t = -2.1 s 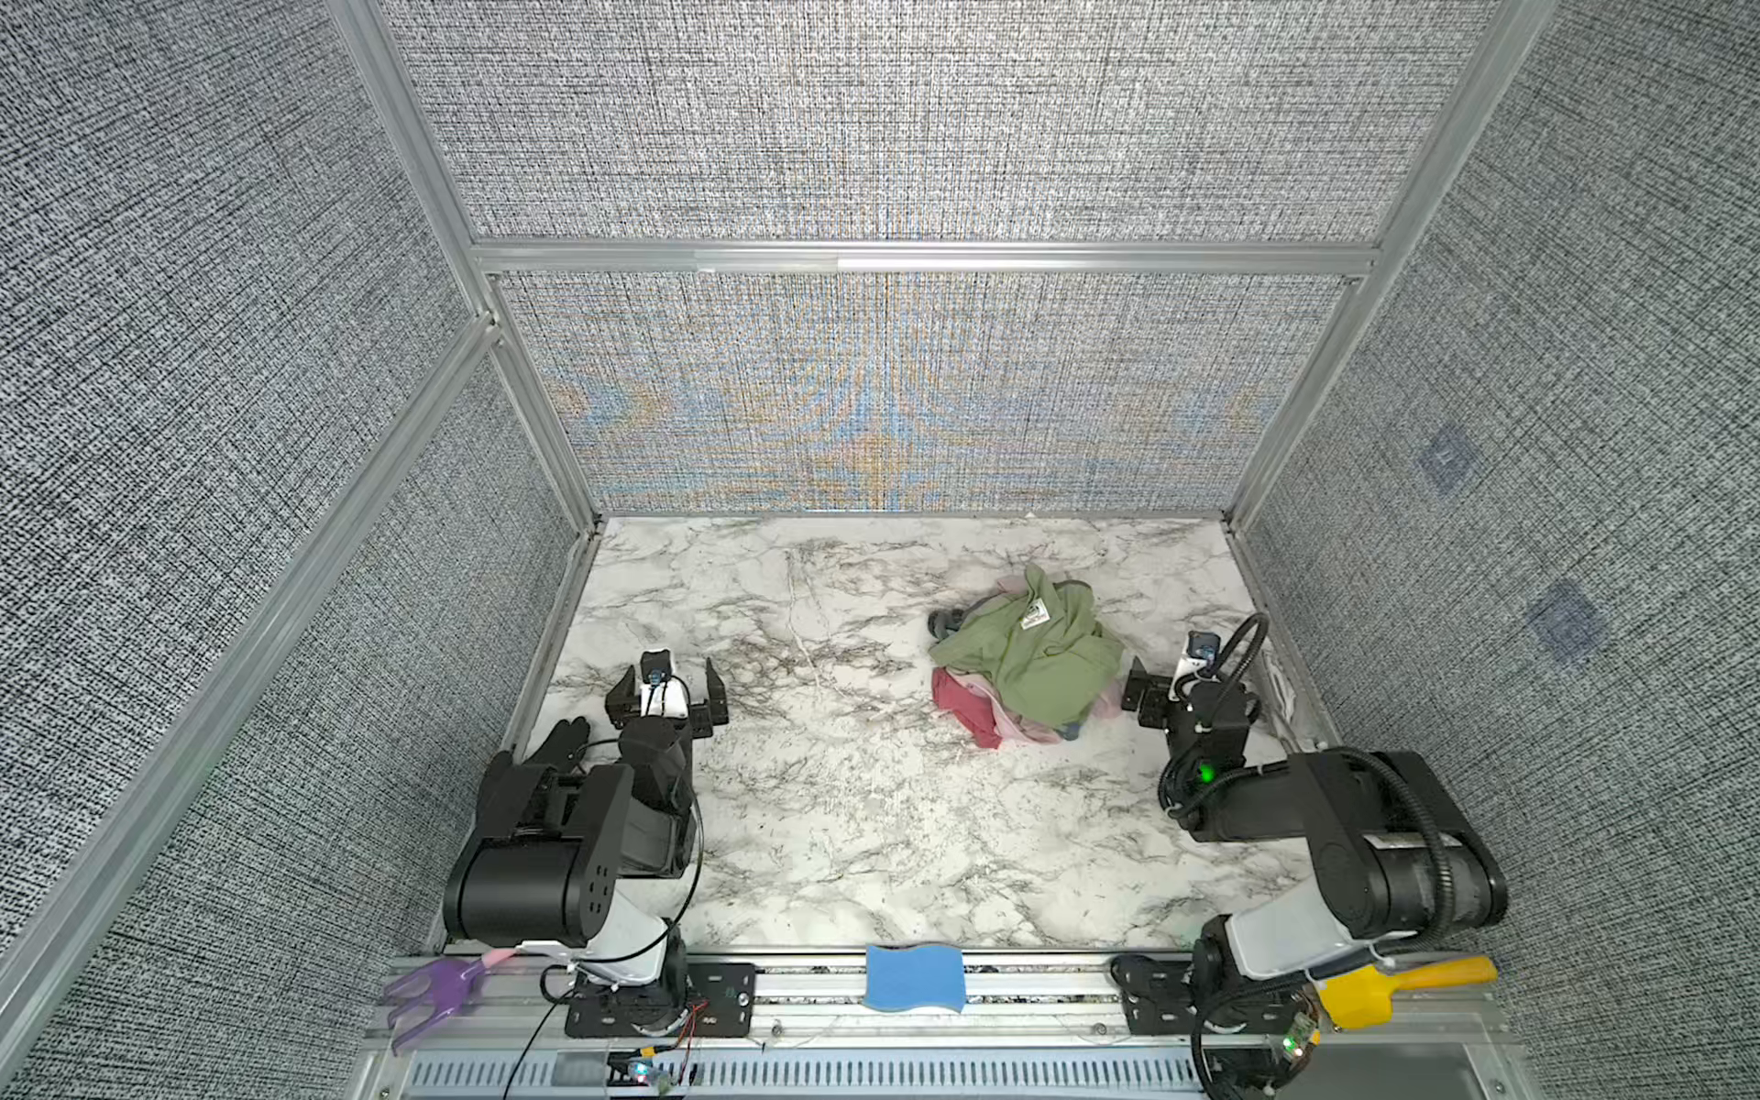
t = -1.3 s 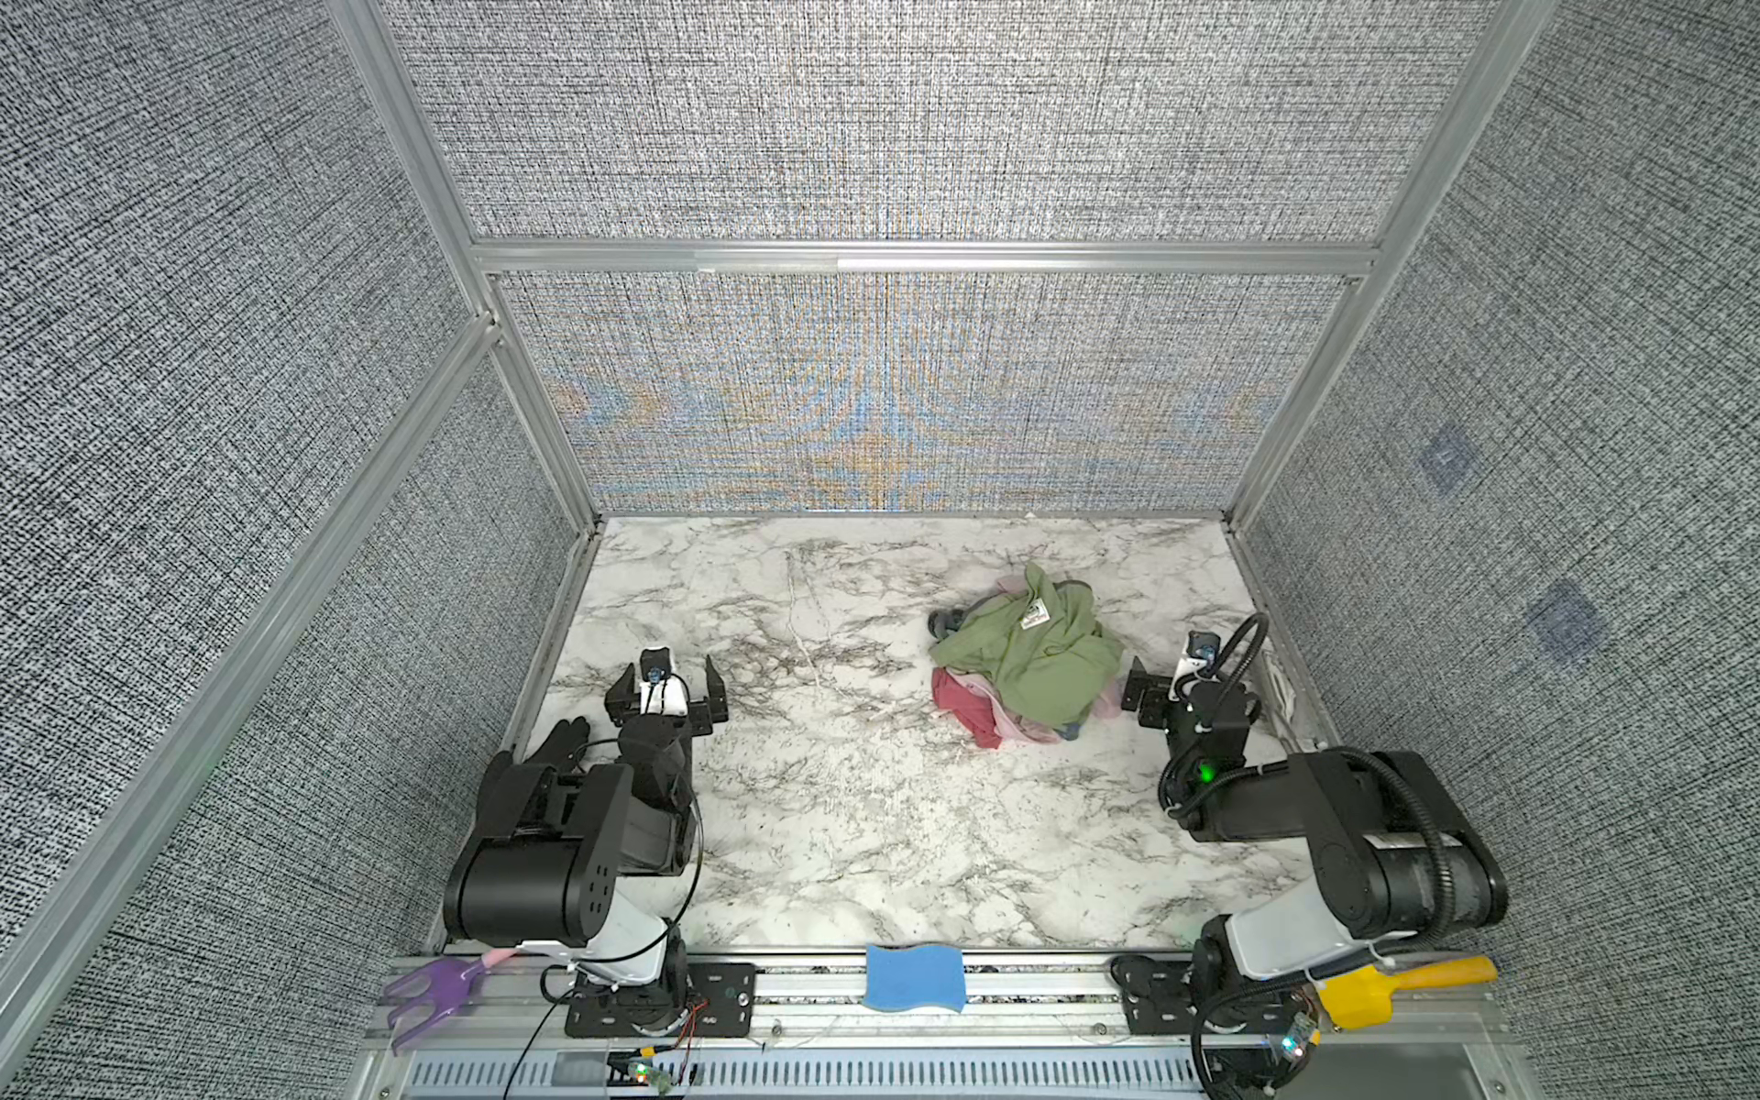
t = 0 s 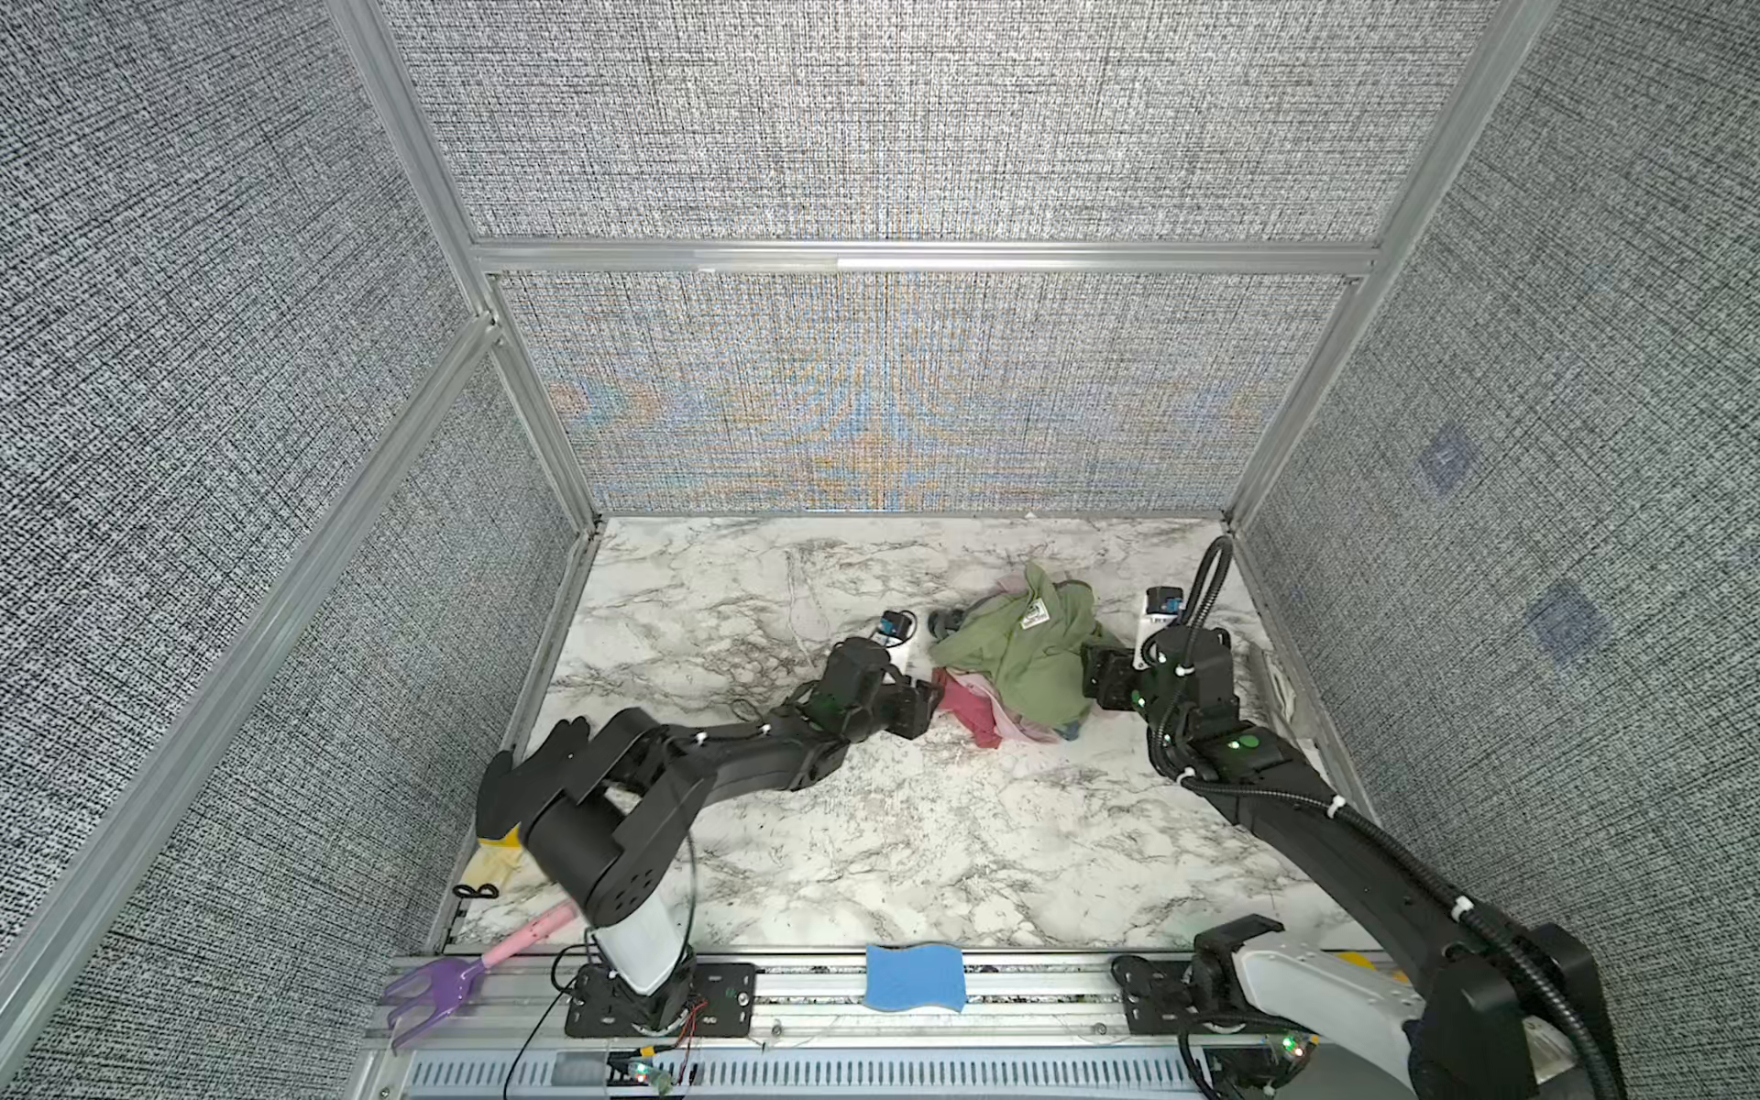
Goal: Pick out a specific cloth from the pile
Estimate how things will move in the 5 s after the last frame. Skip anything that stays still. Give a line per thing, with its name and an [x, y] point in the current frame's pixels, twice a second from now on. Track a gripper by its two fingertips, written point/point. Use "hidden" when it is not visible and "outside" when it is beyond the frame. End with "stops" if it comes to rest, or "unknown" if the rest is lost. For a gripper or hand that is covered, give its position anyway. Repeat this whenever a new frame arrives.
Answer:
red cloth: [971, 704] [971, 704] [971, 704] [971, 704] [979, 703] [1011, 699] [1042, 665] [1054, 616] [1058, 594] [1048, 571] [997, 584]
olive green cloth: [1034, 649] [1034, 649] [1034, 649] [1034, 649] [1041, 646] [1070, 632] [1117, 606] [1136, 616] [1133, 634] [1110, 633] [1099, 628]
light pink cloth: [1037, 690] [1037, 690] [1037, 690] [1037, 690] [1043, 689] [1068, 686] [1105, 668] [1107, 655] [1094, 662] [1082, 674] [1070, 670]
dark grey cloth: [949, 624] [949, 624] [949, 624] [949, 624] [954, 622] [975, 615] [1011, 579] [1046, 542] [1070, 533] hidden hidden
robot's left gripper: [914, 682]/[944, 692] [923, 700]/[949, 708] [807, 678]/[835, 674] [733, 689]/[765, 679] [726, 693]/[756, 683] [725, 692]/[755, 683] [723, 685]/[753, 675] [720, 684]/[750, 673] [716, 684]/[747, 674] [717, 661]/[749, 653] [698, 628]/[734, 621]
robot's right gripper: [1084, 648]/[1138, 651] [1049, 674]/[1095, 672] [933, 706]/[969, 694] [920, 697]/[943, 690] [935, 697]/[947, 693] [987, 670]/[988, 670] [1038, 616]/[1039, 616] [1080, 555]/[1081, 555] [1103, 498]/[1104, 498] [1097, 437]/[1099, 437] [1056, 386]/[1057, 386]

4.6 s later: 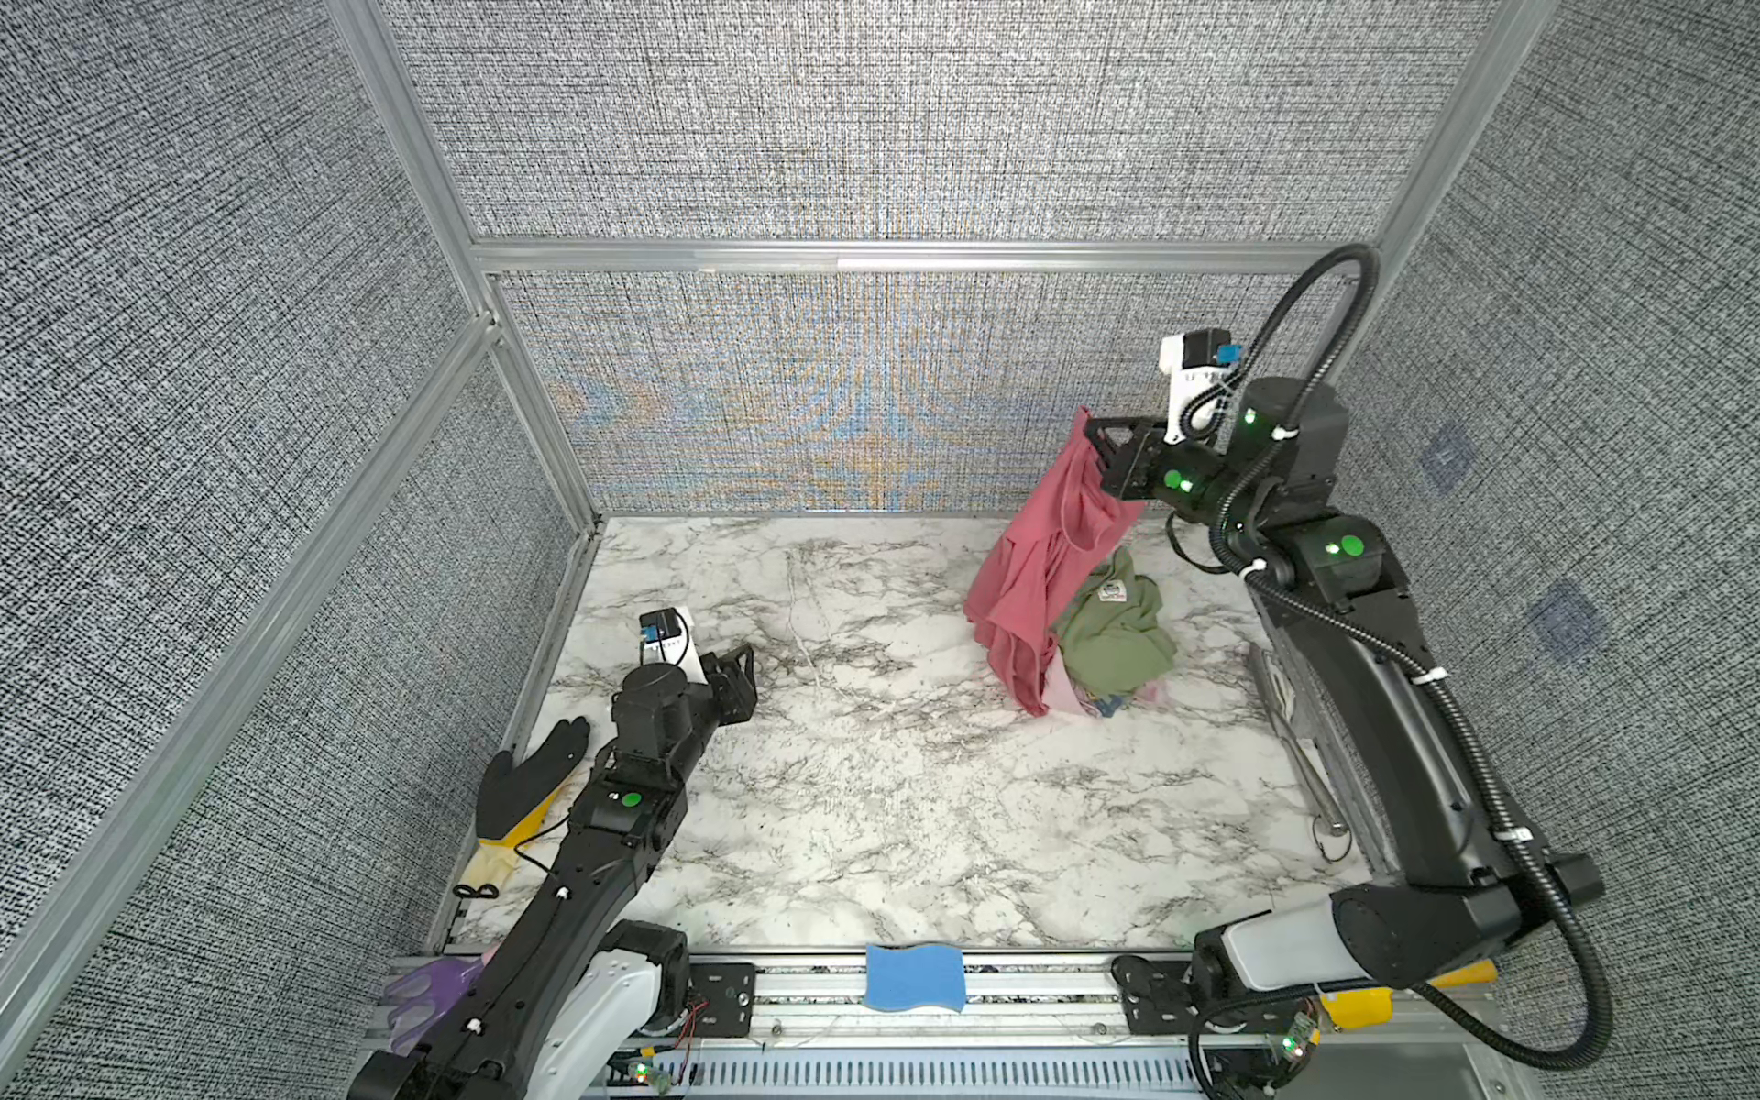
red cloth: [1048, 564] [984, 590] [899, 635] [815, 694] [794, 715] stops
robot's left gripper: [716, 655]/[748, 648] [692, 622]/[729, 614] [667, 617]/[708, 609] [631, 643]/[676, 633] [637, 650]/[682, 640] [745, 662]/[782, 661] [860, 684]/[894, 690] [923, 725]/[956, 735] [924, 720]/[954, 728] [917, 732]/[944, 739] [931, 717]/[933, 717]
robot's right gripper: [1090, 423]/[1092, 423] [1038, 388]/[1039, 388] [874, 469]/[875, 468] [713, 575]/[714, 575] [689, 630]/[716, 617] [833, 639]/[863, 627] [1006, 683]/[1043, 676] [1035, 700]/[1075, 695] [1045, 708]/[1086, 703] stops

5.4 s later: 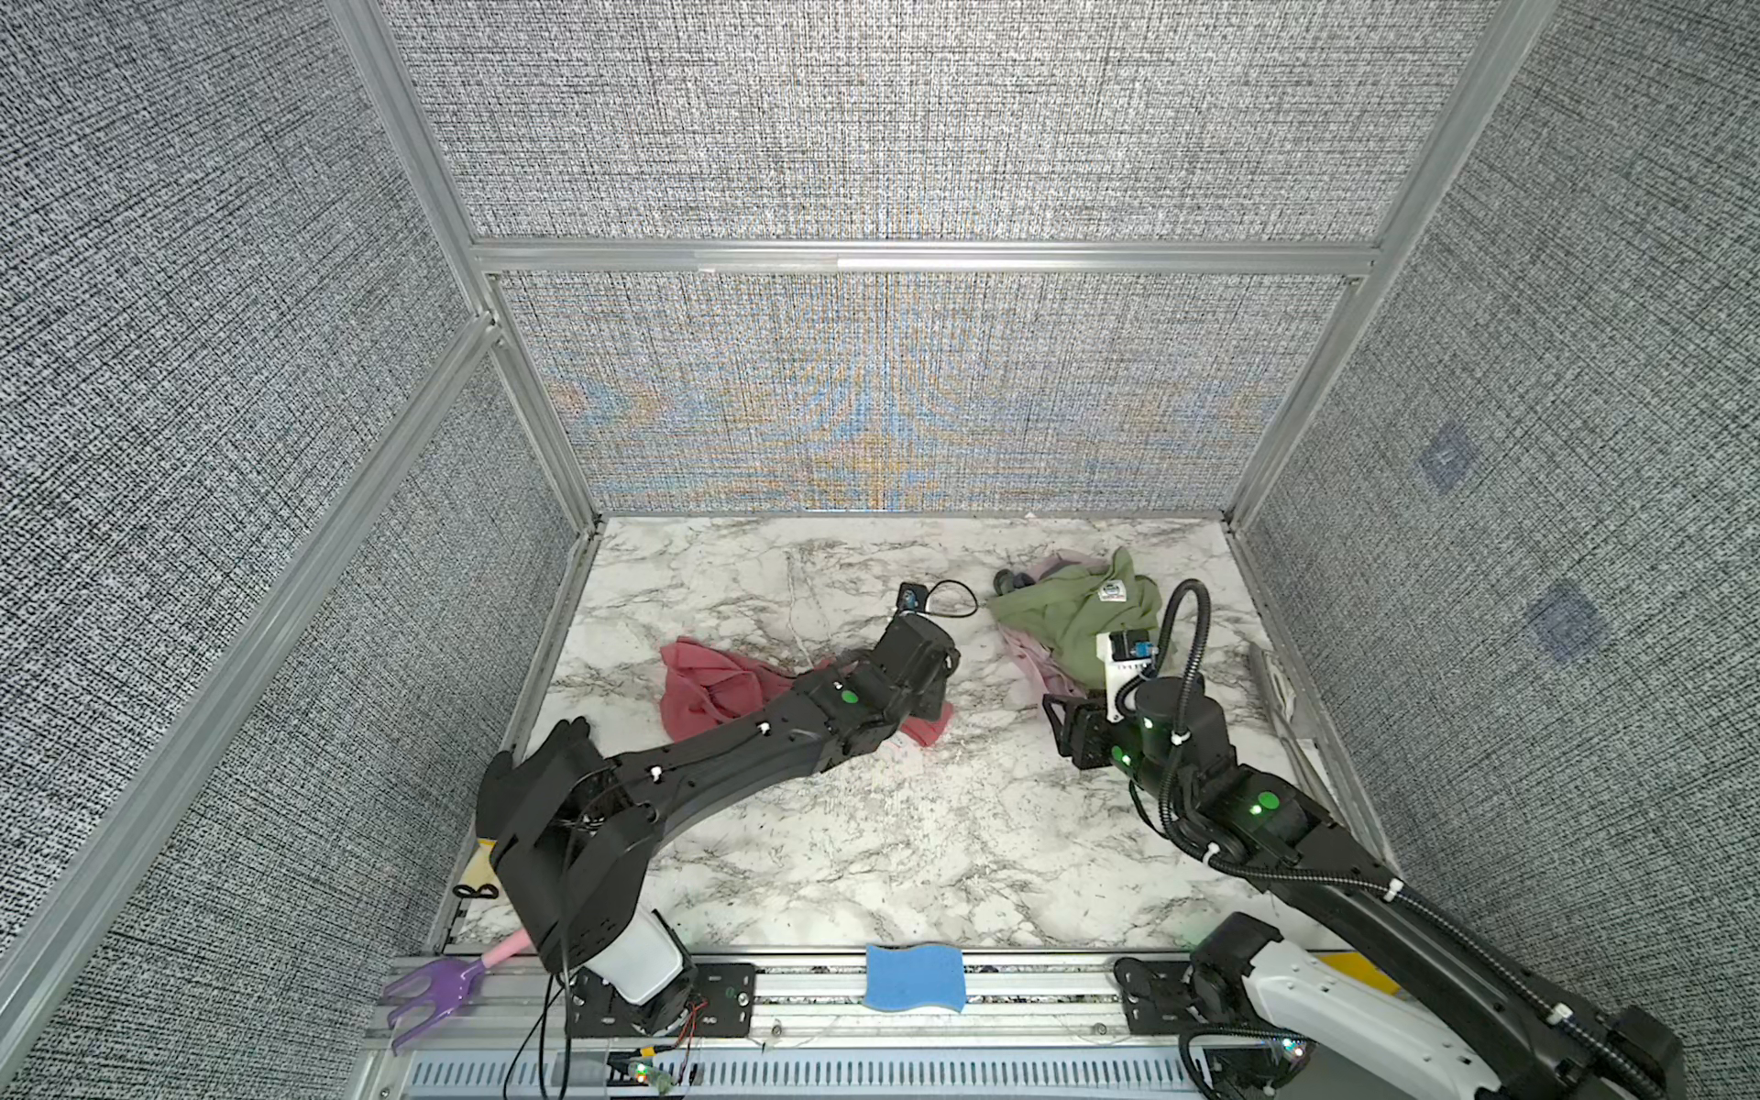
robot's left gripper: [917, 663]/[918, 663] [782, 614]/[784, 614] [659, 642]/[661, 641] [635, 687]/[662, 672] [706, 624]/[741, 616] [859, 655]/[890, 659] [872, 672]/[901, 680] [874, 688]/[903, 696] [882, 689]/[886, 690] [869, 624]/[872, 624] [742, 650]/[745, 650]
robot's right gripper: [1045, 698]/[1087, 693] [1036, 683]/[1079, 677] [1021, 675]/[1063, 666] [1024, 680]/[1066, 671] [1018, 685]/[1059, 676] [1033, 693]/[1075, 687] [1035, 696]/[1077, 691] [1034, 697]/[1076, 692] [1035, 696]/[1076, 691] [1030, 693]/[1072, 687] [1024, 683]/[1065, 676]

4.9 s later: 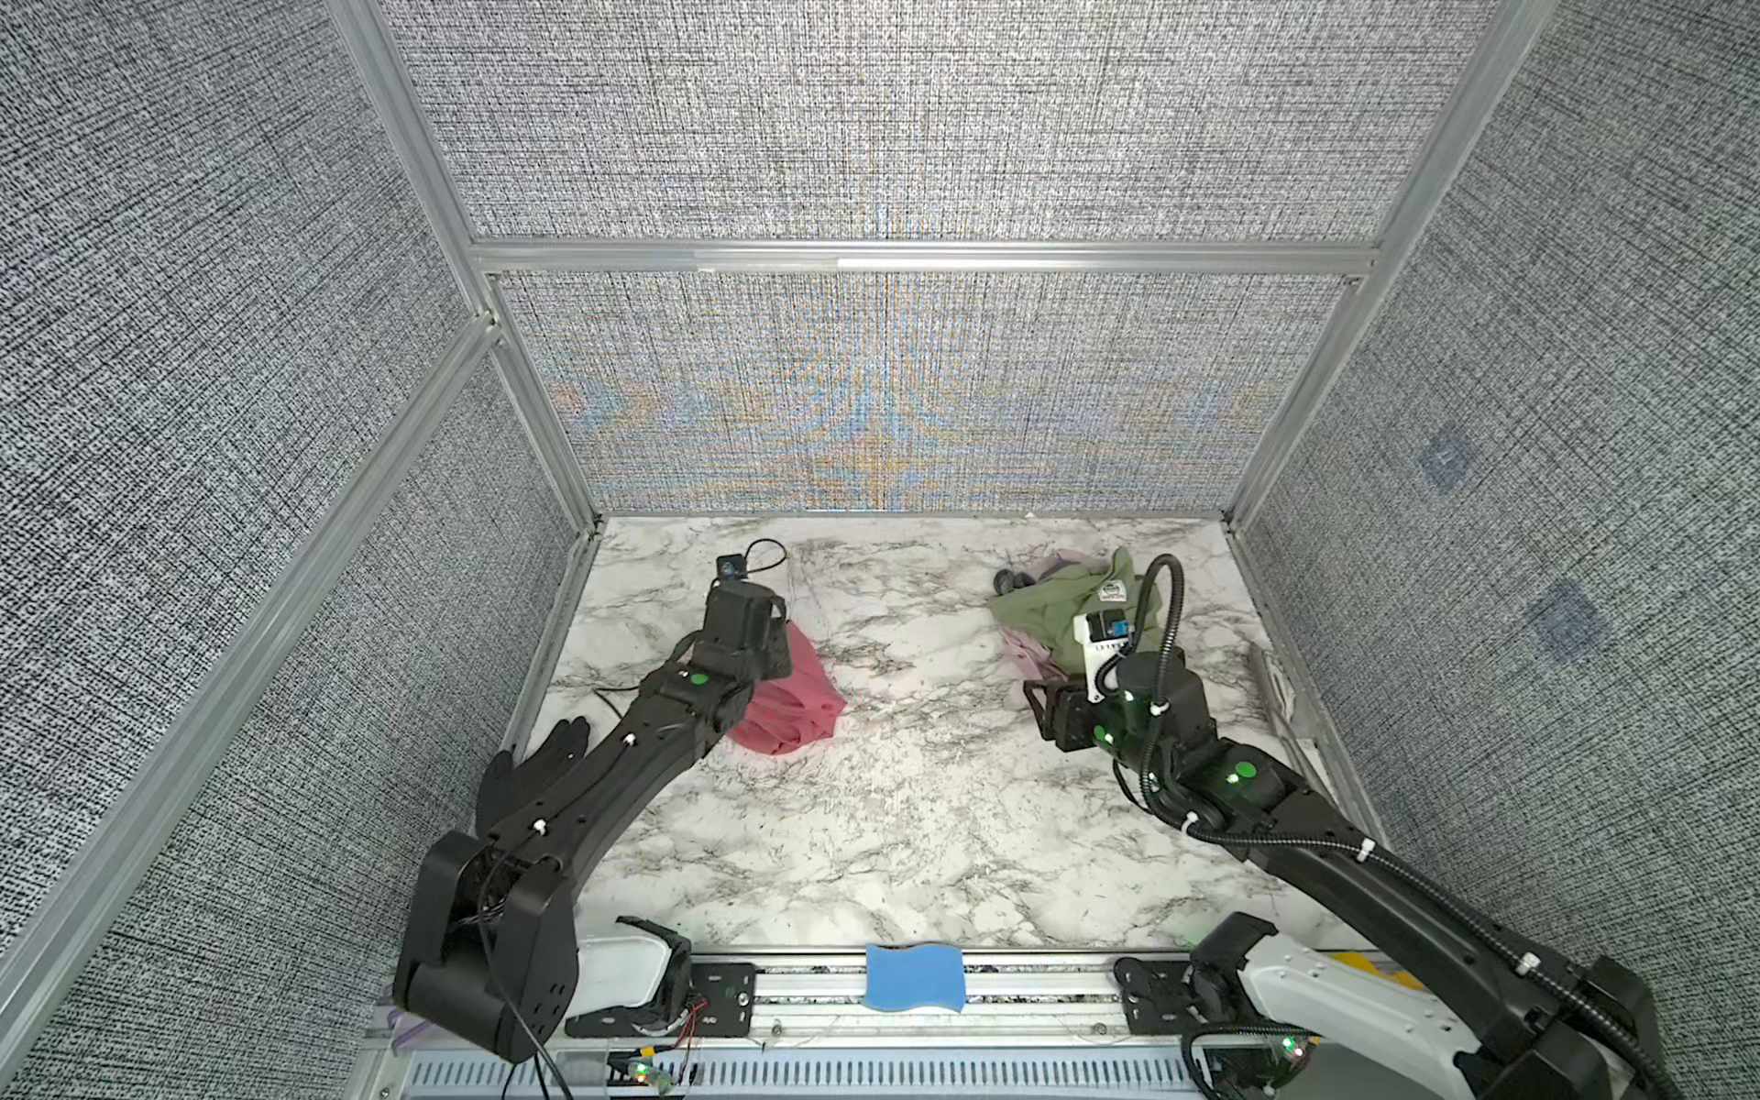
red cloth: [773, 690] [765, 696] [762, 696] [764, 694] [765, 693] [765, 693] [765, 690] [710, 649] [672, 621] stops
robot's left gripper: [757, 634]/[760, 634] [709, 689]/[712, 688] [709, 716]/[712, 714] [713, 718]/[724, 712] [680, 674]/[707, 662] [760, 685]/[785, 682] [770, 709]/[794, 702] [717, 663]/[737, 653] [681, 628]/[700, 616] [708, 617]/[733, 610] [662, 635]/[704, 628]
robot's right gripper: [1025, 685]/[1067, 678] [1017, 680]/[1059, 673] [1016, 682]/[1057, 674] [1016, 675]/[1057, 667] [1021, 671]/[1062, 663] [1018, 675]/[1059, 667] [1013, 678]/[1053, 670] [1001, 662]/[1042, 656] [990, 656]/[1031, 650] [1040, 635]/[1084, 633] [1140, 655]/[1191, 664]

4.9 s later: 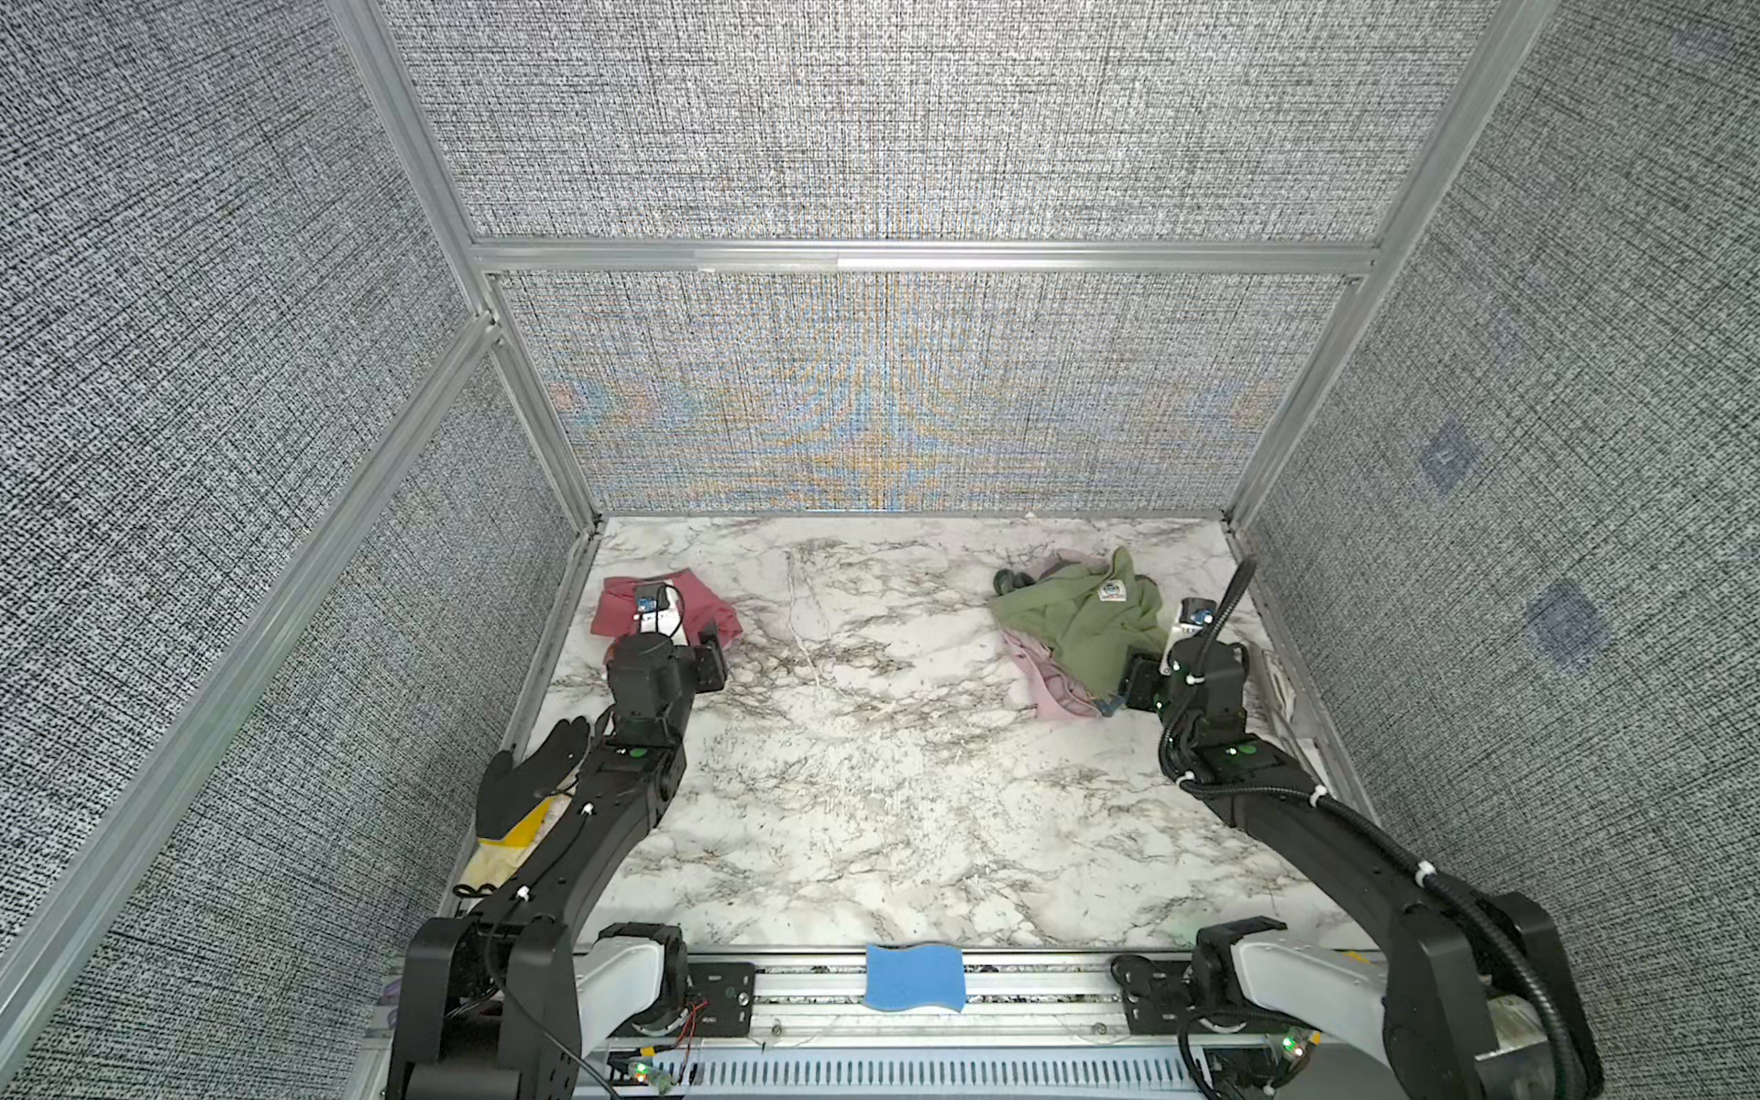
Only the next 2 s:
robot's left gripper: [669, 630]/[711, 623] [637, 656]/[681, 648] [648, 677]/[692, 672] [643, 666]/[693, 660] [636, 666]/[706, 659]
robot's right gripper: [1132, 649]/[1182, 658] [1149, 667]/[1204, 675] [1154, 672]/[1209, 681] [1133, 659]/[1202, 666] [1131, 660]/[1199, 665]

